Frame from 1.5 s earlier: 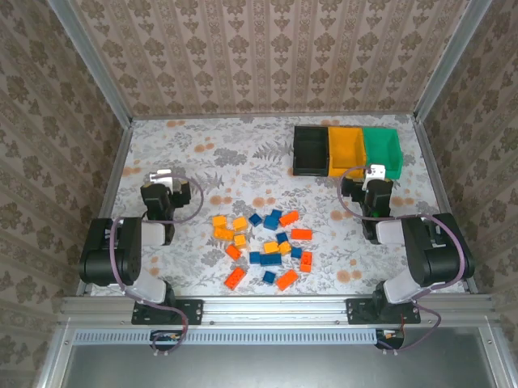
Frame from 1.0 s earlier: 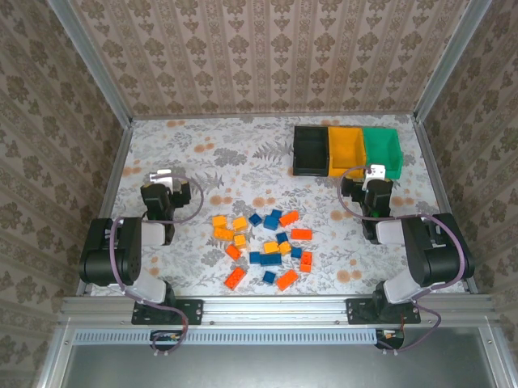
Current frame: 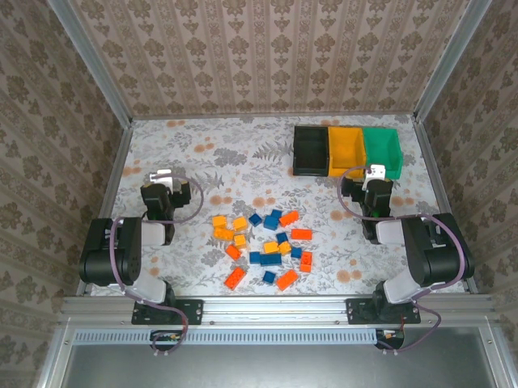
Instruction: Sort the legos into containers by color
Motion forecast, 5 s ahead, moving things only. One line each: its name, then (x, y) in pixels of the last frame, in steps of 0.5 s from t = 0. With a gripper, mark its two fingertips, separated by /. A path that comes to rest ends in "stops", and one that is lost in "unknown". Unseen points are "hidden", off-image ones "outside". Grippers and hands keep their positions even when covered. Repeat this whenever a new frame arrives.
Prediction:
joined black, yellow and green bins: (347, 152) (347, 152) (347, 152) (347, 152) (347, 151) (318, 161) (287, 171) (273, 176) (275, 179) stops
robot's left gripper: (153, 185)/(181, 182) (145, 173)/(175, 170) (124, 183)/(140, 161) (149, 184)/(160, 162) (162, 191)/(176, 170) (172, 194)/(188, 174) (167, 196)/(185, 177) (167, 200)/(185, 180) (169, 204)/(188, 184) (175, 202)/(194, 184) (176, 205)/(195, 188)
robot's right gripper: (350, 176)/(379, 179) (354, 163)/(383, 167) (372, 147)/(397, 164) (359, 154)/(379, 163) (359, 158)/(369, 162) (332, 163)/(338, 164) (289, 179)/(294, 179) (292, 188)/(297, 188) (285, 187)/(303, 186) (300, 227)/(325, 226) (298, 256)/(321, 252)

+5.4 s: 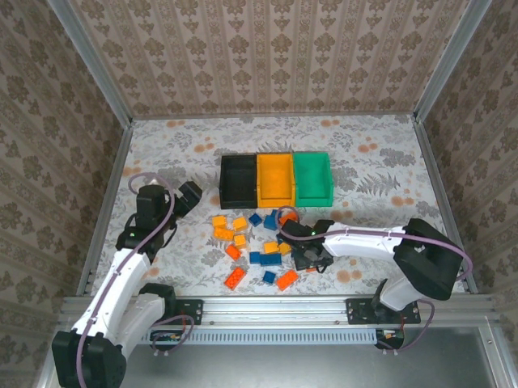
long orange brick: (309, 261) (320, 232) (316, 189) hidden hidden hidden (316, 177) hidden (316, 177) stops
square yellow brick: (219, 221) (219, 221) (219, 221) hidden hidden hidden hidden hidden (241, 185) (236, 193) (236, 193)
robot's left gripper: (176, 206)/(195, 188) (178, 207)/(197, 189) (181, 210)/(204, 195) (183, 214)/(204, 202) (209, 219)/(231, 215) (209, 218)/(227, 216) (212, 220)/(223, 219) (224, 181)/(235, 180) (232, 175)/(249, 173) (225, 175)/(254, 173) (213, 196)/(241, 194)
robot's right gripper: (303, 262)/(318, 260) (316, 251)/(324, 250) (313, 181)/(321, 182) (304, 171)/(322, 173) (301, 176)/(322, 179) (302, 173)/(323, 176) (303, 169)/(325, 173) (308, 180)/(330, 184) (309, 197)/(331, 200) (290, 242)/(311, 239) (288, 255)/(306, 251)

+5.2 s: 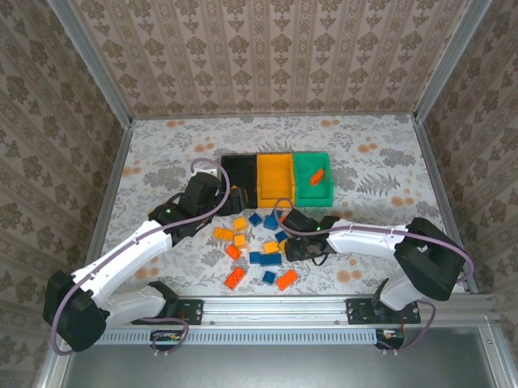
robot's left gripper: (212, 197)/(240, 195) (209, 201)/(237, 198) (201, 214)/(229, 209) (200, 216)/(228, 211) (208, 226)/(232, 223) (231, 236)/(250, 237) (237, 237)/(250, 239) (238, 231)/(246, 232) (231, 172)/(239, 172) (229, 171)/(248, 171) (224, 186)/(252, 185)
robot's right gripper: (292, 253)/(305, 250) (302, 240)/(311, 238) (272, 188)/(282, 187) (266, 177)/(286, 176) (279, 192)/(300, 191) (288, 196)/(309, 195) (292, 197)/(313, 197) (294, 195)/(315, 195) (297, 197)/(318, 198) (300, 205)/(322, 206) (290, 233)/(310, 230)

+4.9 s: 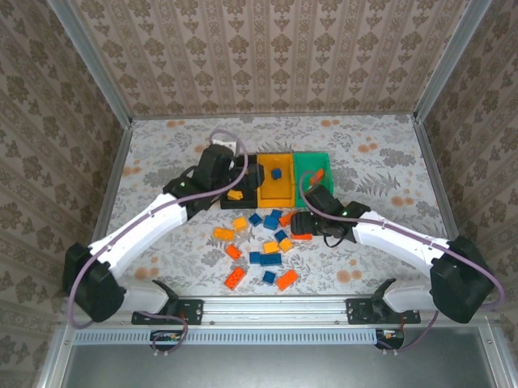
square yellow brick: (286, 245) hidden hidden hidden hidden hidden hidden (248, 187) stops
robot's left gripper: (229, 170)/(258, 170) (207, 206)/(235, 203) (200, 210)/(228, 206) (199, 211)/(227, 206) (197, 214)/(225, 209) (193, 220)/(221, 214) (192, 226)/(219, 220) (199, 231)/(226, 227) (208, 232)/(236, 234) (214, 233)/(233, 236) (215, 220)/(232, 222)
robot's right gripper: (296, 224)/(318, 223) (286, 244)/(300, 240) (280, 247)/(294, 242) (283, 245)/(291, 242) (286, 235)/(293, 232) (239, 182)/(247, 180) (227, 170)/(244, 167) (243, 172)/(264, 169) (268, 196)/(289, 193) (273, 189)/(295, 187) (277, 188)/(299, 187)

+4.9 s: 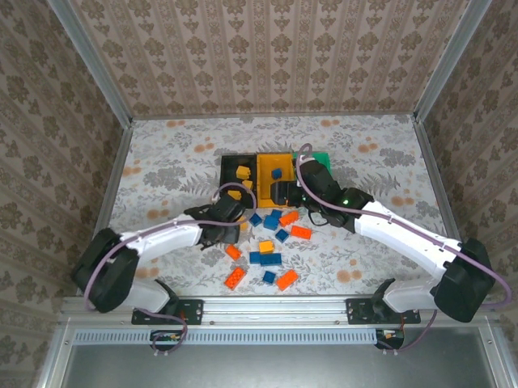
square yellow brick: (266, 247) (266, 247) (266, 247) (266, 247) (266, 247) hidden hidden hidden hidden hidden (244, 192)
robot's left gripper: (214, 230)/(232, 232) (222, 184)/(240, 184) (230, 172)/(251, 173) (228, 165)/(257, 166) (214, 202)/(244, 203) (190, 220)/(219, 216) (188, 222)/(217, 217) (188, 223)/(217, 219) (194, 231)/(222, 227) (210, 242)/(237, 244) (222, 248)/(243, 251)
robot's right gripper: (275, 188)/(297, 186) (284, 193)/(306, 192) (289, 200)/(312, 199) (290, 203)/(313, 202) (277, 229)/(297, 225) (258, 248)/(277, 241) (261, 246)/(272, 242) (240, 205)/(251, 202) (230, 179)/(242, 178) (231, 179)/(251, 176) (254, 186)/(275, 184)

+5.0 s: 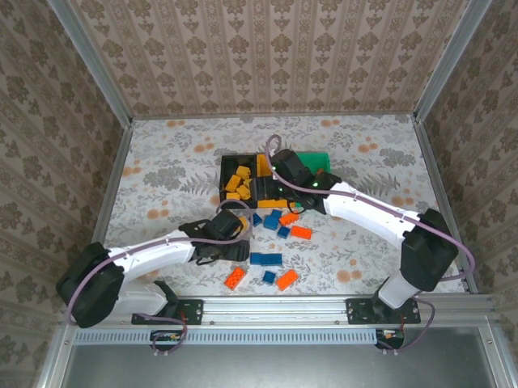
robot's left gripper: (222, 248)/(243, 251) (226, 250)/(239, 252) (266, 200)/(278, 203) (304, 168)/(319, 172) (297, 158)/(323, 165) (224, 196)/(252, 198) (198, 222)/(226, 218) (195, 225)/(222, 220) (193, 226)/(220, 221) stops
robot's right gripper: (255, 187)/(276, 184) (269, 180)/(291, 179) (311, 201)/(334, 205) (324, 221)/(347, 225) (305, 234)/(327, 233) (274, 234)/(291, 229) (273, 232)/(287, 228) (274, 237)/(288, 232) (276, 233)/(289, 227) (279, 237)/(290, 232) (271, 217)/(279, 214)

